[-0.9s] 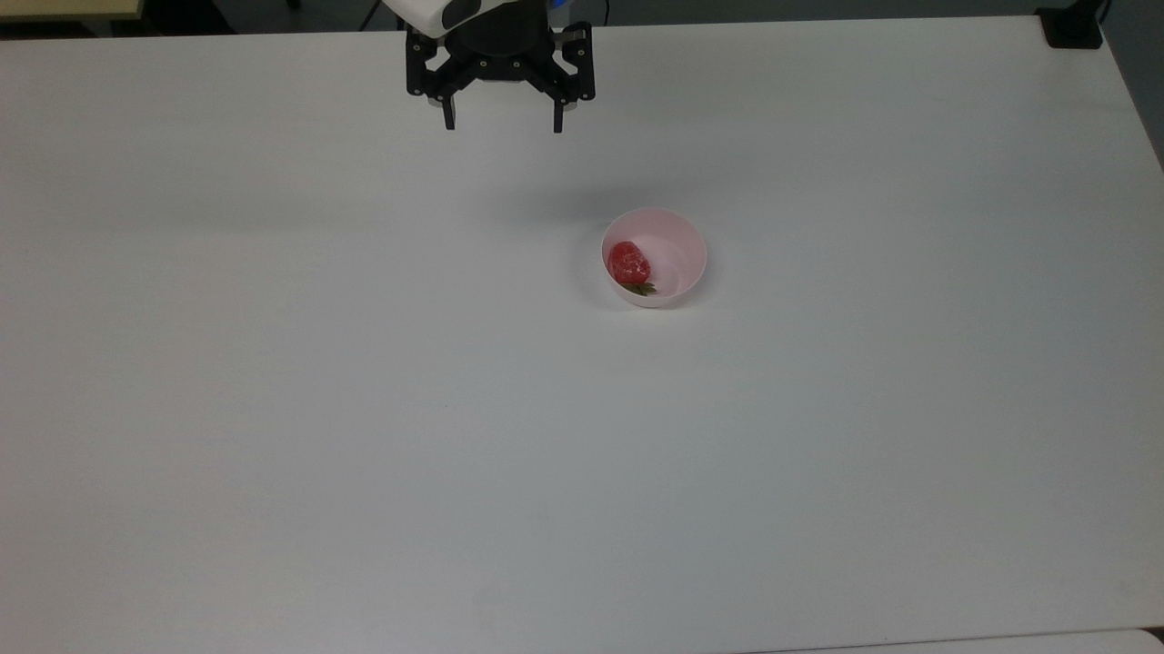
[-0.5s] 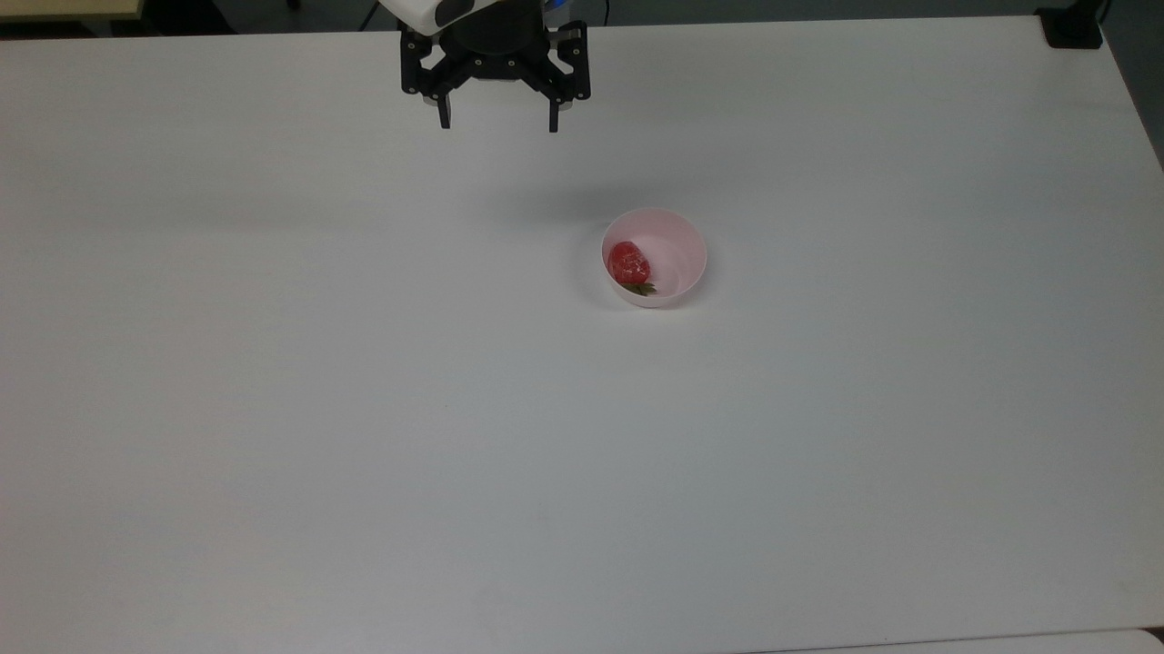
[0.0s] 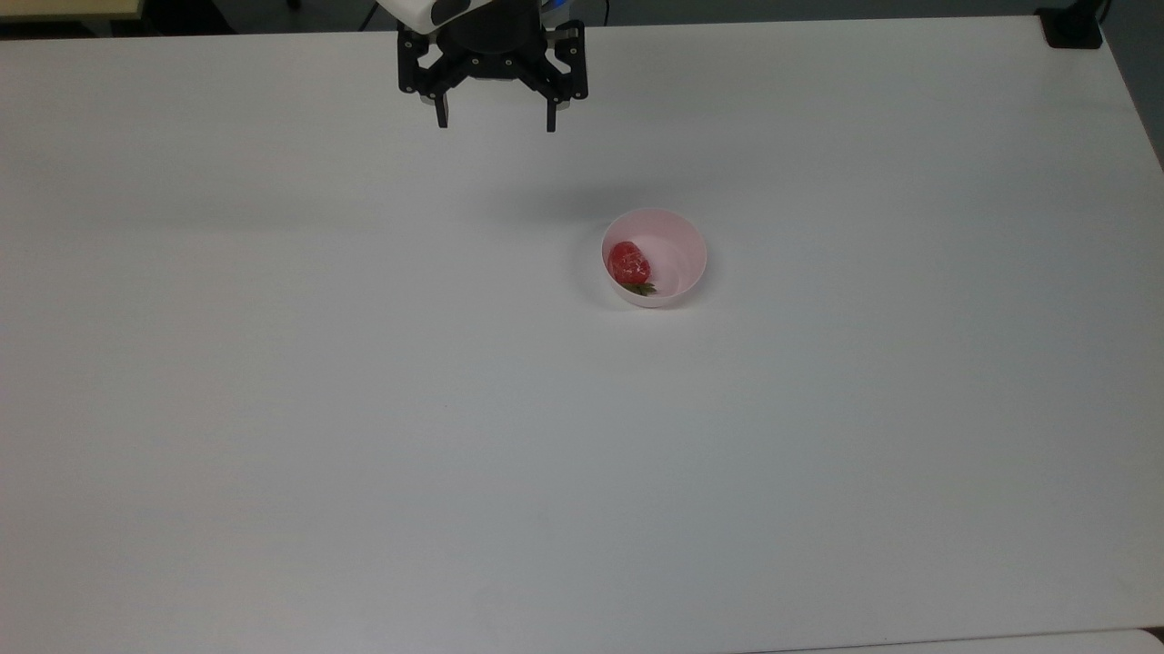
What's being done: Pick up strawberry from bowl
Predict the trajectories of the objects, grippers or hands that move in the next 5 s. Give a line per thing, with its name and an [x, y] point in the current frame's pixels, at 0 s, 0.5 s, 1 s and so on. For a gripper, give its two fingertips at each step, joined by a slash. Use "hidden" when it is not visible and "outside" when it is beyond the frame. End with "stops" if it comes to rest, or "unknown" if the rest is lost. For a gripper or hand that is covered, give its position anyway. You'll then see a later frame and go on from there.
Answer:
red strawberry: [631, 267] [631, 267] [631, 267] [631, 267] [631, 267] [631, 267] [633, 267] [649, 272] [651, 266] [638, 247] [571, 268]
black robot gripper: [442, 125]/[551, 131] [471, 138]/[576, 138] [532, 174]/[625, 164] [583, 221]/[659, 208] [606, 257]/[673, 244] [617, 262]/[682, 249] [615, 271]/[677, 256] [629, 269]/[668, 260] [629, 259]/[667, 249] [616, 238]/[653, 227] [547, 224]/[572, 217]

